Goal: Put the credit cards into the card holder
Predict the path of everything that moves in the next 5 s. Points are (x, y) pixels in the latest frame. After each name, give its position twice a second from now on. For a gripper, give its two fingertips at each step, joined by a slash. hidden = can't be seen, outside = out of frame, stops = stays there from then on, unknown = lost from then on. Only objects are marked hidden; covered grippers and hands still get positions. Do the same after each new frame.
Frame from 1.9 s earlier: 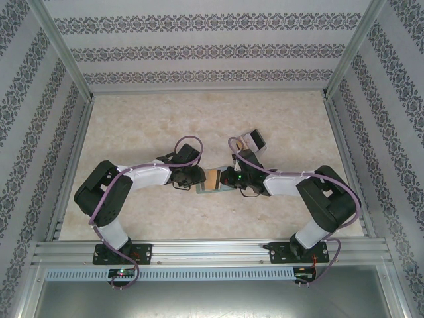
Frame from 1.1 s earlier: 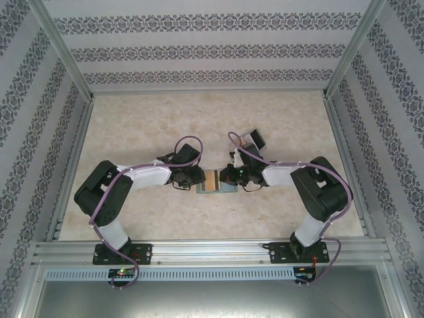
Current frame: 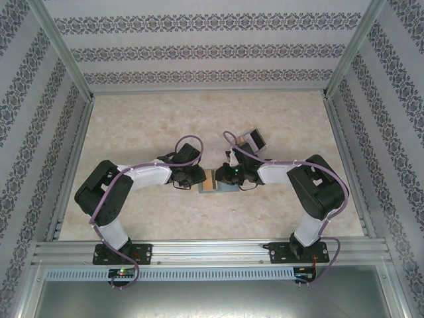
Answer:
robot's left gripper: (197, 181)/(203, 179) (197, 180)/(203, 178) (195, 180)/(201, 178) (191, 174)/(200, 171) (211, 157)/(222, 153) (225, 152)/(236, 146) (229, 154)/(238, 149) (226, 153)/(233, 150) stops
robot's right gripper: (216, 178)/(217, 179) (217, 180)/(217, 180) (211, 179)/(212, 179) (229, 156)/(235, 157) (247, 146)/(254, 145) (253, 144)/(259, 143) (252, 144)/(259, 144) (247, 145)/(254, 143) (243, 146)/(250, 144) stops

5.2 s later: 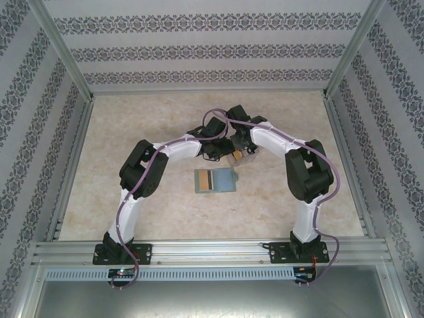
pale pink card: (244, 148) (244, 148) (244, 148) (244, 147) (243, 146) (240, 145) (235, 144) (228, 149) (219, 158) (216, 160) (211, 171)
robot's left gripper: (225, 154)/(231, 151) (225, 154)/(232, 151) (225, 154)/(232, 151) (224, 155)/(231, 152) (221, 150)/(232, 144) (228, 142)/(232, 136) (229, 139)/(229, 139) (220, 150)/(220, 150) (214, 157)/(214, 157) (211, 158)/(211, 157) (207, 166)/(207, 166)
robot's right gripper: (243, 144)/(249, 142) (244, 143)/(249, 141) (246, 142)/(247, 141) (249, 139)/(250, 139) (251, 143)/(251, 143) (240, 140)/(240, 140) (238, 141)/(239, 141) (238, 145)/(241, 149) (236, 156)/(240, 159) (233, 161)/(238, 164) (229, 173)/(236, 175)

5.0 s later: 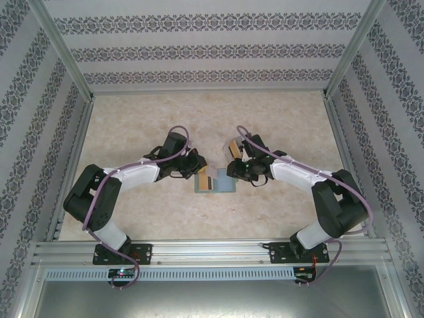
pale pink card: (211, 171) (212, 182) (214, 180) (216, 178) (218, 177) (217, 177) (216, 177) (214, 177) (217, 178) (219, 178) (220, 178)
robot's left gripper: (207, 166)/(207, 166) (210, 177)/(210, 177) (208, 176)/(208, 176) (209, 175)/(209, 175) (215, 174)/(215, 174) (206, 176)/(207, 176) (213, 175)/(213, 175) (212, 176)/(212, 176) (216, 176)/(217, 176) (217, 175)/(221, 174) (213, 176)/(219, 174)
robot's right gripper: (230, 173)/(236, 175) (233, 179)/(240, 180) stops

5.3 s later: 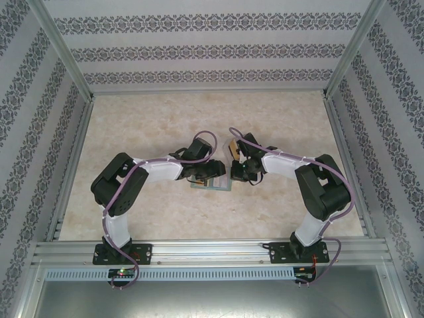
robot's left gripper: (215, 176)/(224, 173) (216, 176)/(226, 173) (213, 177)/(221, 175) (216, 178)/(219, 177) (214, 172)/(220, 171) (215, 159)/(224, 157) (208, 162)/(217, 158) (205, 160)/(213, 156) stops
robot's right gripper: (233, 178)/(233, 178) (233, 178)/(234, 178) (234, 178)/(234, 178) (234, 177)/(235, 177) (241, 164)/(247, 165) (249, 142)/(255, 143) (235, 146)/(241, 145) (234, 150)/(241, 148) (237, 148)/(243, 145) (238, 145)/(243, 142) (236, 148)/(242, 145)

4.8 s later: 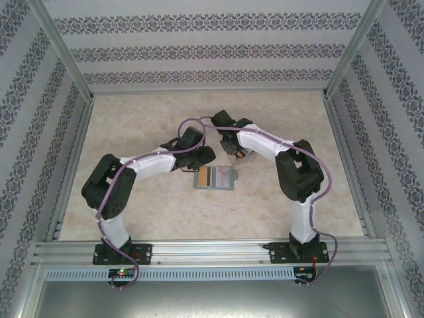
second orange card with black stripe: (238, 148) (238, 149) (241, 149) (243, 148) (243, 148) (246, 147) (244, 155) (240, 165) (235, 171) (232, 174) (231, 175)
clear plastic card stand: (242, 148) (242, 148) (245, 147) (246, 147) (246, 146) (250, 145) stops
robot's left gripper: (204, 162)/(212, 157) (203, 162)/(212, 157) (203, 162)/(212, 157) (203, 162)/(212, 157) (203, 162)/(212, 157) (203, 162)/(212, 157) (203, 162)/(212, 157) (196, 165)/(205, 160) (190, 172)/(200, 167) (191, 173)/(201, 168) (192, 176)/(202, 171)
robot's right gripper: (235, 147)/(242, 144) (237, 148)/(243, 145) (240, 146)/(244, 144) (241, 146)/(246, 143) (242, 146)/(246, 143) (243, 144)/(245, 143) (243, 142)/(243, 141) (244, 154)/(244, 154) (234, 167)/(234, 167) (234, 171)/(234, 171) (234, 172)/(234, 172)

